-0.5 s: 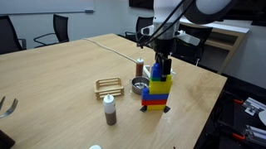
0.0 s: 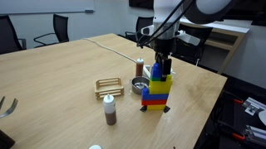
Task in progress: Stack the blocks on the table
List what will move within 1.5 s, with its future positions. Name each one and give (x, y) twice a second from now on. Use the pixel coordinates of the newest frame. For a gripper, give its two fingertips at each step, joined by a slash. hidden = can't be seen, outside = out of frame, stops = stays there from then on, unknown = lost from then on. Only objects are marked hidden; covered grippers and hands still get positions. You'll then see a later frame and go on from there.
gripper: (157, 70)/(162, 80) (157, 70)/(162, 80) (154, 64)/(159, 74) (147, 49)/(153, 60)

